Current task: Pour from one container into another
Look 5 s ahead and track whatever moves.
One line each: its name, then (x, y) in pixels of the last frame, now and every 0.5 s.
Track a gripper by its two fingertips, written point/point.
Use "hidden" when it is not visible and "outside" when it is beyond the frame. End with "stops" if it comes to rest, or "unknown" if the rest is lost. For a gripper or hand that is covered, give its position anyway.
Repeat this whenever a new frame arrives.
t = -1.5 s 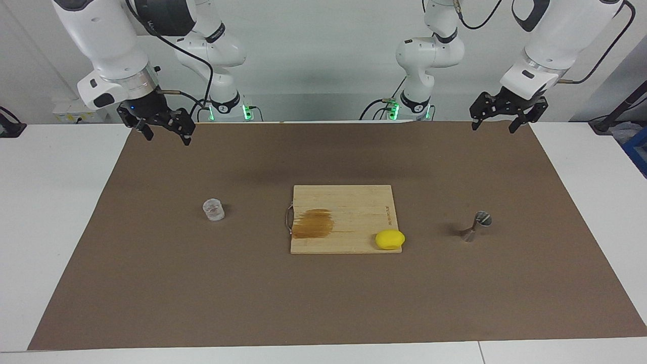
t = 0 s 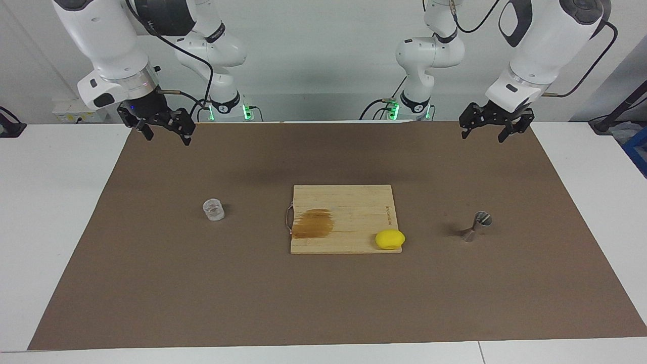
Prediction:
robot's left gripper: (466, 136)/(500, 139) (487, 156)/(514, 155) (505, 175)/(515, 161) (507, 193)/(497, 170) (514, 210)/(493, 186) (506, 217)/(483, 195) (503, 223)/(478, 201) (497, 227)/(473, 206) (493, 227)/(472, 209) (491, 226)/(471, 210) (486, 225)/(474, 214)

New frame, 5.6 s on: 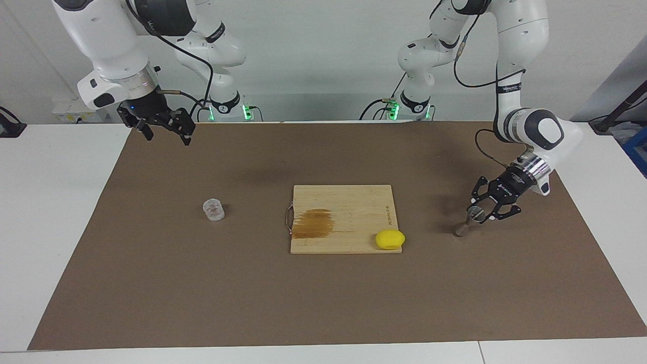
metal jigger: (468, 221) (439, 210) (397, 207) (342, 200) (321, 206) (314, 210) stops
robot's left gripper: (482, 223)/(470, 212) (454, 211)/(444, 198) (406, 209)/(397, 197) (349, 203)/(339, 192) (325, 207)/(316, 196) (318, 213)/(309, 202) (317, 214)/(308, 204) (318, 215)/(308, 204) (327, 217)/(309, 197) (323, 204)/(306, 185) (328, 203)/(318, 186)
robot's right gripper: (152, 137)/(187, 142) (152, 137)/(187, 142) (152, 137)/(187, 142) (152, 137)/(187, 142) (152, 137)/(187, 142) (152, 137)/(187, 142) (152, 137)/(187, 142) (148, 137)/(182, 143) (141, 139)/(174, 147) (139, 143)/(163, 160) (152, 161)/(162, 184)

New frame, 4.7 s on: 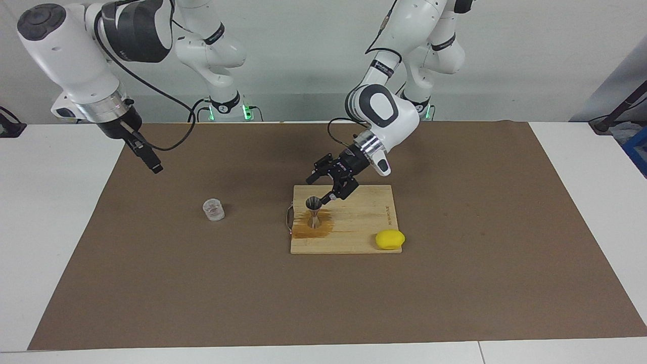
small clear cup: (213, 209) (213, 209) (213, 209) (213, 209) (213, 209) (213, 209) (213, 209) (214, 210) (217, 211) (228, 212) (248, 212)
robot's left gripper: (323, 203)/(308, 184) (328, 200)/(324, 184) (343, 179)/(356, 170) (397, 167)/(419, 161) (466, 166)/(493, 164) (486, 148)/(519, 148) (481, 144)/(515, 145) (481, 144)/(514, 145) (482, 130)/(516, 131) stops
robot's right gripper: (141, 149)/(158, 169) (159, 172)/(165, 196) (184, 196)/(183, 221) (197, 205)/(193, 229) (202, 203)/(198, 227) (208, 203)/(204, 226) (213, 203)/(208, 226) (215, 203)/(212, 224) (218, 208)/(216, 221) (233, 209)/(230, 222) (253, 209)/(249, 223)

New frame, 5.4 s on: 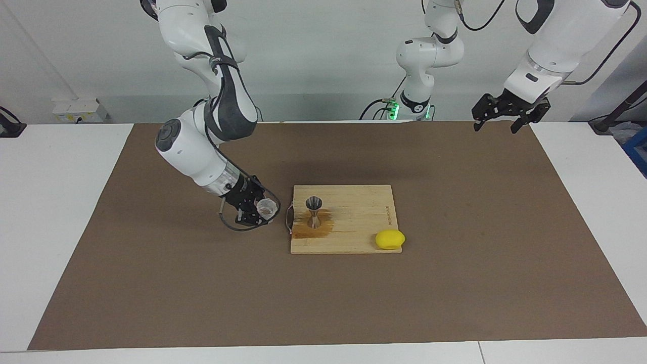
small clear cup: (266, 210) (282, 208) (292, 206) stops
robot's right gripper: (269, 208)/(266, 223) (282, 207)/(281, 222) (289, 203)/(290, 217) (291, 203)/(293, 216) (293, 203)/(297, 215) (292, 203)/(297, 216) (293, 203)/(300, 215) (294, 203)/(302, 214) (291, 203)/(300, 214) (293, 202)/(302, 213) (296, 200)/(304, 212)

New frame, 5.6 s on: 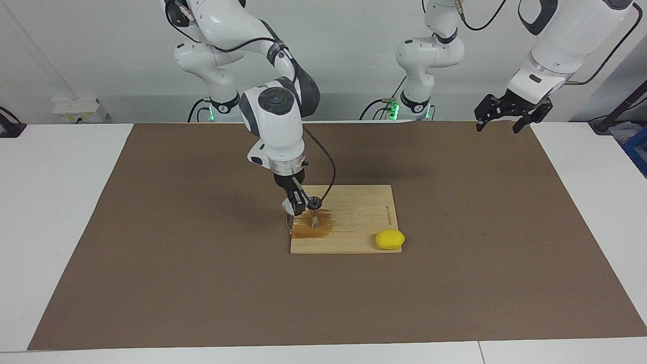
small clear cup: (294, 205) (276, 208) (259, 211) (241, 211) (227, 209) (215, 207) (205, 205) (201, 204) stops
robot's right gripper: (292, 201)/(298, 214) (276, 208)/(278, 222) (260, 210)/(260, 224) (243, 209)/(242, 222) (230, 208)/(230, 220) (217, 205)/(217, 218) (207, 203)/(206, 216) (204, 201)/(202, 216) (198, 196)/(194, 219) (194, 188)/(194, 210) (208, 181)/(224, 197)

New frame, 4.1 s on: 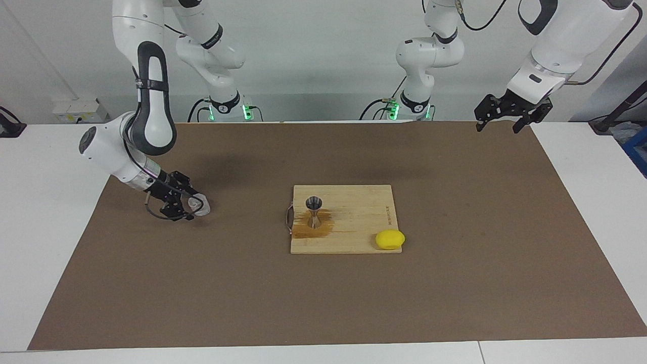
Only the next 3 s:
robot's right gripper: (196, 196)/(192, 218) (196, 184)/(200, 205) (214, 181)/(234, 194) (198, 166)/(225, 174) (157, 136)/(189, 143) stops

